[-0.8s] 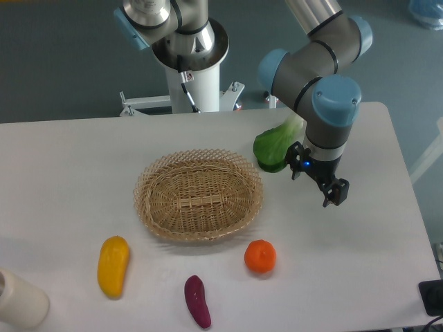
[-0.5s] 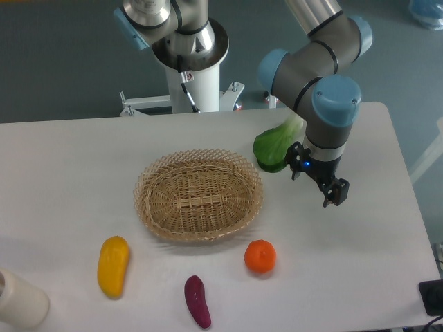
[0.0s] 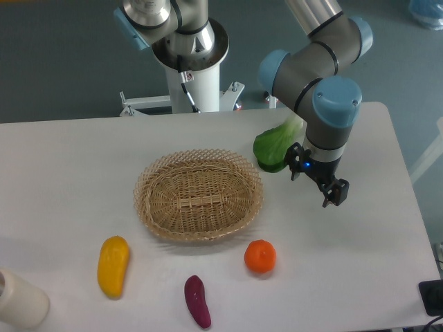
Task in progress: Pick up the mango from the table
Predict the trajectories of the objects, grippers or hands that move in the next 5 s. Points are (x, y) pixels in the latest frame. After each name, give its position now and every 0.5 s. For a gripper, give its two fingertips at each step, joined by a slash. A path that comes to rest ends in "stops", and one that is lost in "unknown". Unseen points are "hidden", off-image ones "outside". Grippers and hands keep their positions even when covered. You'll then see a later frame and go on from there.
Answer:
gripper: (326, 204)/(296, 179) (316, 209)/(286, 185) (283, 228)/(249, 207) (239, 236)/(203, 220) (182, 259)/(142, 247) (146, 261)/(107, 250) (131, 261)/(93, 250) (129, 261)/(92, 252) (131, 262)/(94, 254) (125, 262)/(99, 257) (117, 259)/(98, 256)

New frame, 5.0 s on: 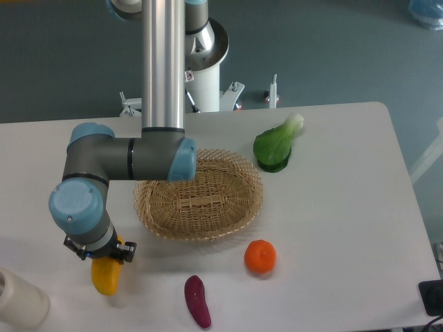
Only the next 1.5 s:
yellow mango: (108, 263) (118, 261) (138, 257) (167, 245)
gripper: (117, 259)/(98, 256) (128, 257)/(108, 253) (149, 255)/(129, 250) (177, 242)/(159, 236)

